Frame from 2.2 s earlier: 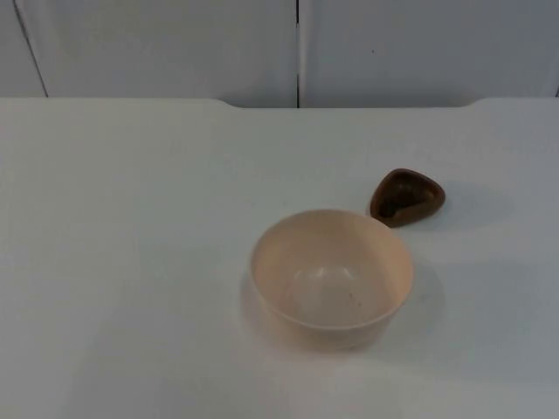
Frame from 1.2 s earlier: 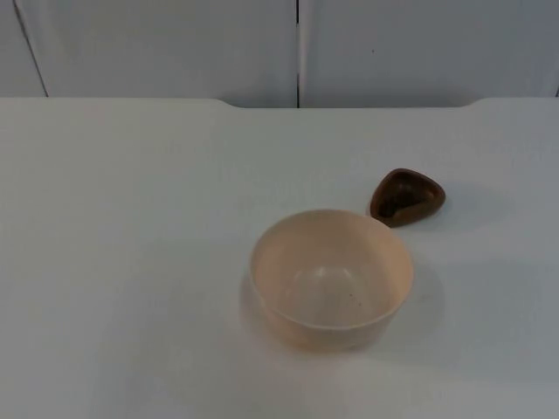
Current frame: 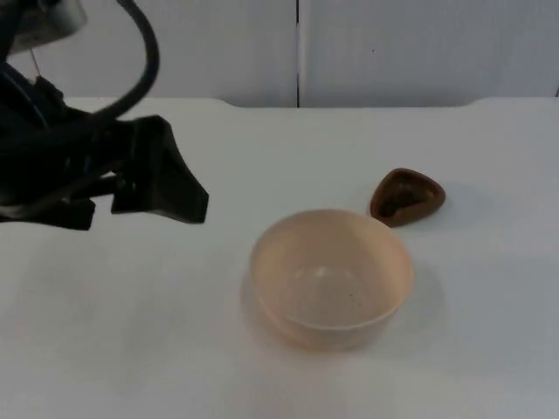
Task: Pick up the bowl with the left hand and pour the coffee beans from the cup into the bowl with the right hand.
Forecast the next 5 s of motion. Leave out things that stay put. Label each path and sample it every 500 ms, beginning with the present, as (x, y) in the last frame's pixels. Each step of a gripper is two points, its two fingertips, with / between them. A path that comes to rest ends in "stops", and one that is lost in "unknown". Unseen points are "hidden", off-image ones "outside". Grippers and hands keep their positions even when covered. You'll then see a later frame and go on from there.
pale pink bowl: (332, 278) (332, 278) (331, 278) (331, 278) (330, 278) (324, 275) (300, 257) (282, 225) (246, 206) (236, 204) (231, 207)
robot's left gripper: (86, 215)/(178, 207) (126, 239)/(213, 233) (166, 234)/(247, 219) (181, 276)/(261, 262) (198, 292)/(275, 276) (215, 288)/(258, 278) (243, 284)/(244, 284) (214, 240)/(215, 240) (180, 205)/(181, 205) (166, 209)/(167, 209) (163, 214)/(164, 214)

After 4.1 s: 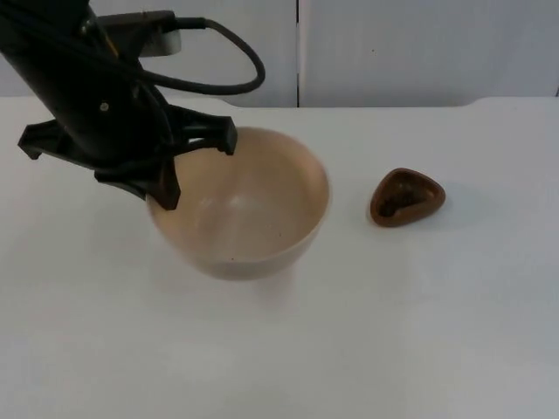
pale pink bowl: (239, 203) (235, 205) (230, 207) (227, 208) (226, 207) (226, 207) (226, 206) (227, 206) (227, 206) (228, 204) (229, 202)
robot's left gripper: (173, 202)/(174, 202) (164, 211)/(165, 211) (162, 215)/(163, 215) (155, 215)/(156, 215) (155, 215)/(156, 215) (155, 215)/(156, 215) (155, 214)/(156, 214) (155, 214)/(156, 214) (155, 214)/(156, 214) (156, 213)/(157, 213) (158, 210)/(159, 209)
robot's right gripper: outside outside outside outside outside outside outside (479, 58)/(546, 46) (450, 138)/(508, 120) (431, 165)/(481, 148) (410, 171)/(454, 147)

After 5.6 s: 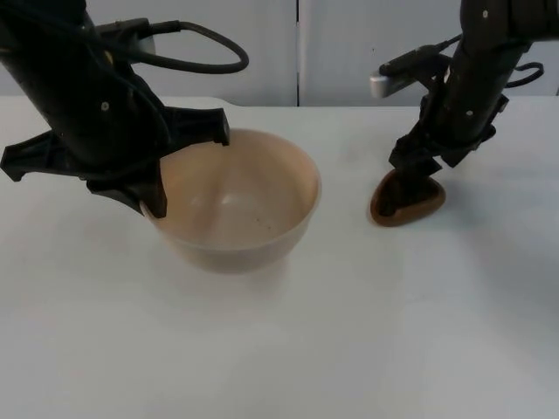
brown triangular cup: (407, 198) (403, 194) (416, 153) (430, 113) (414, 68) (349, 51) (315, 25) (294, 0) hidden (281, 0) (293, 0)
coffee beans: (397, 204) (390, 199) (402, 157) (414, 114) (397, 69) (329, 60) hidden hidden hidden (261, 13) (241, 145)
robot's right gripper: (410, 186)/(443, 167) (415, 180)/(424, 175) (417, 178)/(421, 177) (445, 133)/(449, 131) (437, 48)/(440, 45) (367, 32)/(371, 28) outside outside outside outside outside

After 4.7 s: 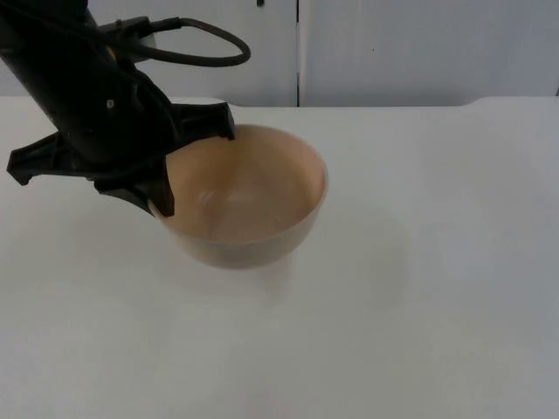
pale pink bowl: (238, 196) (238, 196) (238, 195) (239, 194) (239, 194) (239, 194) (240, 193) (240, 191) (241, 190) (241, 188) (238, 180)
brown triangular cup: hidden (293, 0) hidden hidden hidden hidden hidden (328, 0) (350, 49) (387, 69) (441, 55)
coffee beans: (260, 3) (229, 240) (229, 239) (238, 228) (237, 227) (232, 232) (231, 233) (231, 231) (232, 230) (232, 228) (230, 221)
robot's left gripper: (167, 209)/(168, 209) (168, 209)/(168, 209) (168, 209)/(169, 209) (169, 208)/(169, 208) (169, 207)/(170, 207) (169, 207)/(170, 207) (169, 207)/(170, 207) (170, 206)/(171, 205) (171, 205)/(171, 204) (172, 202)/(172, 202) (167, 192)/(168, 192)
robot's right gripper: outside outside outside outside outside outside outside outside outside (393, 57)/(397, 52) (461, 47)/(466, 44)

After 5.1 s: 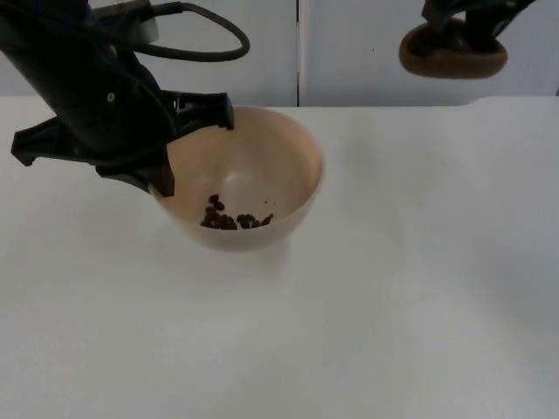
pale pink bowl: (237, 178) (235, 199) (233, 219) (231, 237) (230, 251) (230, 251) (226, 256) stops
brown triangular cup: (452, 51) (454, 125) (456, 199) (457, 267) (456, 270) stops
coffee beans: (229, 219) (227, 238) (224, 258) (223, 273) (223, 290) stops
robot's left gripper: (169, 190)/(169, 190) (159, 193)/(160, 193) (167, 234)/(168, 234) (170, 233)/(171, 233) (170, 250)/(171, 250) (170, 250)/(171, 250) (152, 250)/(189, 252) (147, 253)/(187, 254) (137, 210)/(179, 211) (110, 156)/(156, 158) (78, 103)/(129, 105)
robot's right gripper: (472, 45)/(476, 42) (468, 77)/(472, 74) (472, 182)/(477, 180) (483, 254)/(487, 252) (481, 260)/(486, 258) (482, 260)/(486, 258) (482, 260)/(486, 258) (482, 260)/(486, 258) (472, 263)/(496, 254) (461, 267)/(507, 251) (486, 191)/(540, 177)

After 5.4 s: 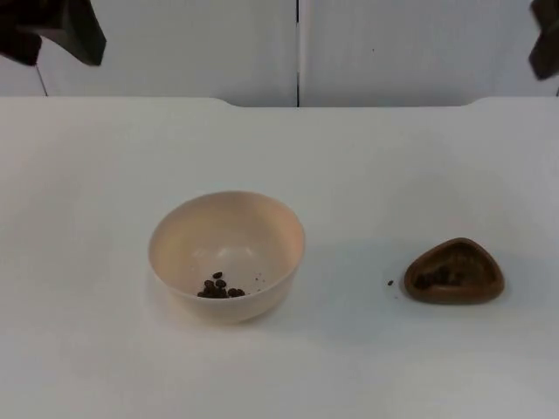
robot's left gripper: (35, 48)/(92, 48) outside outside outside outside outside outside outside outside outside outside
robot's right gripper: (550, 72)/outside outside outside outside outside outside outside outside outside outside outside

